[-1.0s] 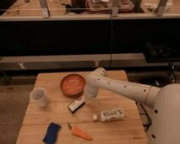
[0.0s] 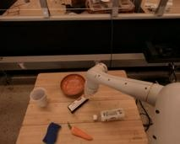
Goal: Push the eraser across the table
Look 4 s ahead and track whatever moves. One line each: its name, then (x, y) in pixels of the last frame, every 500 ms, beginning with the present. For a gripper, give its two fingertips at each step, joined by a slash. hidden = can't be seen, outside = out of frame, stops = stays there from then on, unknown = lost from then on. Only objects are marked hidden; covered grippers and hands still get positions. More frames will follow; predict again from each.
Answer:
black eraser with white label: (78, 104) (78, 104) (78, 104) (78, 104) (78, 104) (76, 105) (74, 107) (71, 109) (68, 111)
robot's right gripper: (86, 97)/(85, 96) (87, 92)/(86, 92) (88, 93)/(88, 92) (89, 95)/(88, 94) (88, 95)/(87, 94) (86, 98)/(85, 97) (84, 100)/(83, 99) (82, 102)/(81, 102) (79, 105)/(79, 104)

